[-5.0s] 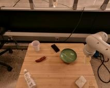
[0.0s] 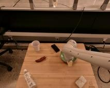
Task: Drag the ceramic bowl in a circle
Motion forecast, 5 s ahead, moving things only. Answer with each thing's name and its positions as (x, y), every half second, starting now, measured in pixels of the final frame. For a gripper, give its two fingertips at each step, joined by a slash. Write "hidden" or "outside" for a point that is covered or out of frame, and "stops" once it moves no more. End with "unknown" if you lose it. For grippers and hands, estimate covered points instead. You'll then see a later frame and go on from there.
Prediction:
green ceramic bowl: (68, 56) (68, 56) (68, 56) (68, 56) (67, 56) (66, 56) (64, 57) (63, 57) (62, 57) (60, 57) (59, 58)
robot's right gripper: (69, 66)/(65, 57) (68, 66)/(64, 57) (70, 68)/(65, 57) (71, 69)/(67, 58) (71, 69)/(67, 59) (70, 66)/(68, 62) (67, 61)/(66, 60) (64, 61)/(63, 60) (61, 62)/(61, 61) (62, 63)/(61, 62) (61, 64)/(60, 64)

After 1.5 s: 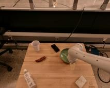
green ceramic bowl: (68, 56) (67, 56) (66, 56) (64, 57) (63, 57) (62, 57) (60, 57) (59, 58) (58, 58) (58, 58) (57, 59)
robot's right gripper: (71, 69)/(67, 58) (71, 69)/(67, 59) (70, 66)/(68, 62) (67, 61)/(66, 60) (64, 61)/(63, 60) (61, 62)/(61, 61) (62, 63)/(61, 62) (61, 64)/(60, 64) (60, 64)/(60, 64) (59, 65)/(59, 64) (59, 66)/(59, 65)

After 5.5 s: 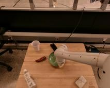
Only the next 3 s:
green ceramic bowl: (57, 59) (60, 59) (63, 58) (68, 56) (70, 54) (67, 53) (62, 53)
robot's right gripper: (59, 66)/(59, 65) (62, 65)/(61, 65) (66, 65)/(65, 64) (70, 63)/(69, 62) (72, 60)/(72, 60) (68, 59)/(68, 58) (63, 59)/(63, 59)

